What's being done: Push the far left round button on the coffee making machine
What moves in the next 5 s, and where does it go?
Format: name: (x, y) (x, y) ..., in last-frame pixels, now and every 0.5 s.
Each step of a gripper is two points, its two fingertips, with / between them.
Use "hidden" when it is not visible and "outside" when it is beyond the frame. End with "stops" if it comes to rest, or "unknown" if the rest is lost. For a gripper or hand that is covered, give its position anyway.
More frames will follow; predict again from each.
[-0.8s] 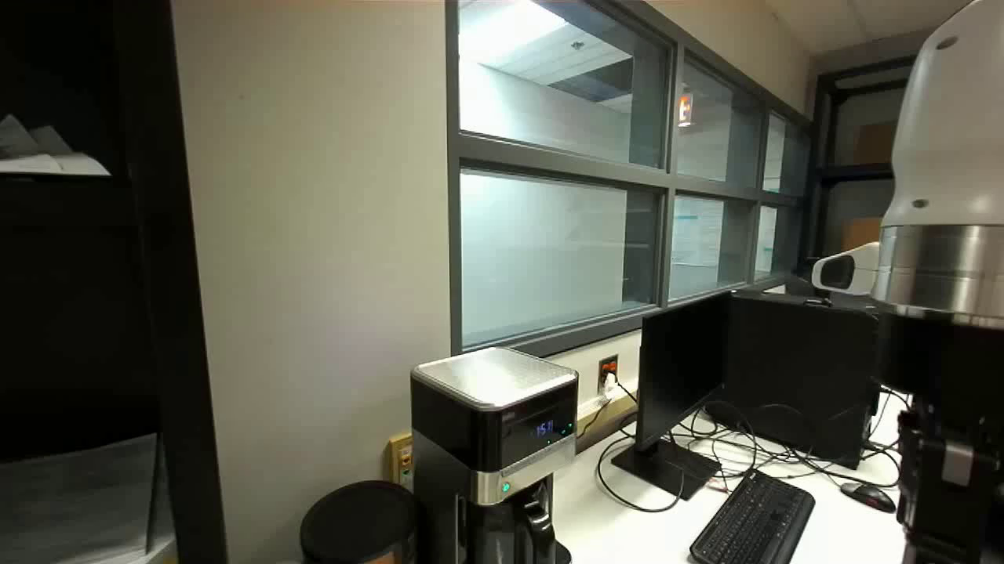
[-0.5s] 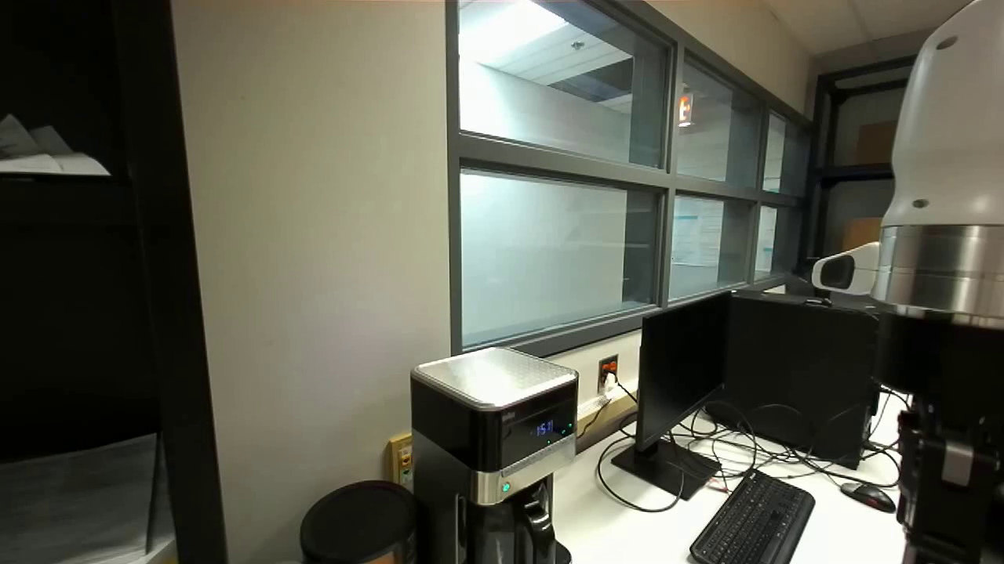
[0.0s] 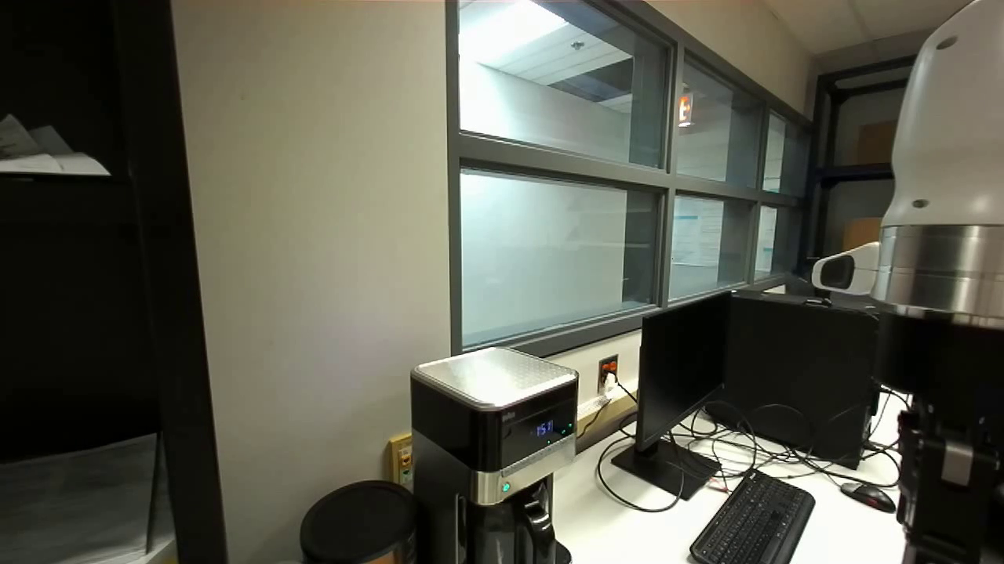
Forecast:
gripper: (916, 534)/outside (907, 535)/outside (858, 541)/outside (795, 534)/outside (746, 538)/outside (671, 533)/(655, 546) (620, 516)/(619, 517) (579, 510)/(579, 510) (543, 500)/(543, 501) (513, 503)/(513, 503) (502, 498)/(502, 498)

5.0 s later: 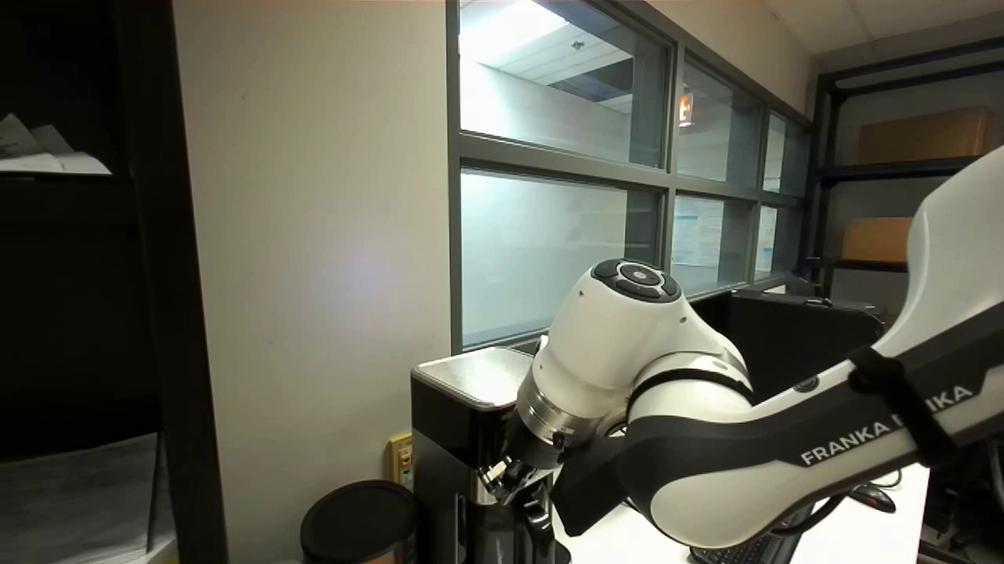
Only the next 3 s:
gripper: (502, 498)/(502, 498) (503, 498)/(503, 498) (503, 497)/(503, 498) (505, 497)/(505, 497) (522, 491)/(521, 491) (548, 520)/(548, 520) (574, 542)/(574, 543)

